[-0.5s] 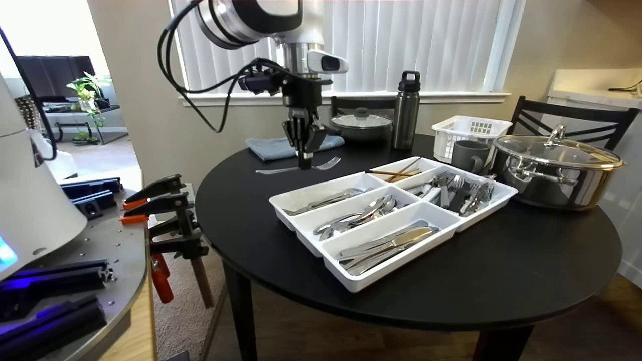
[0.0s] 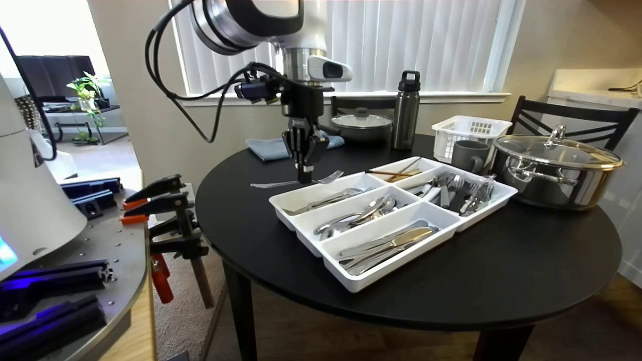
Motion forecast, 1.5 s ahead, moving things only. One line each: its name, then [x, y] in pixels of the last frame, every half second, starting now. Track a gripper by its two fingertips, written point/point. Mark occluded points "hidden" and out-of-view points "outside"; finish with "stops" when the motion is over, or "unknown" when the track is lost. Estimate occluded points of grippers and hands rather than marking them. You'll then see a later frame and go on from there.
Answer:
silver fork: [300, 182] [321, 198] stops
gripper: [306, 184]/[304, 183] [325, 178]/[320, 176] [336, 167]/[322, 162] [342, 156]/[322, 150]

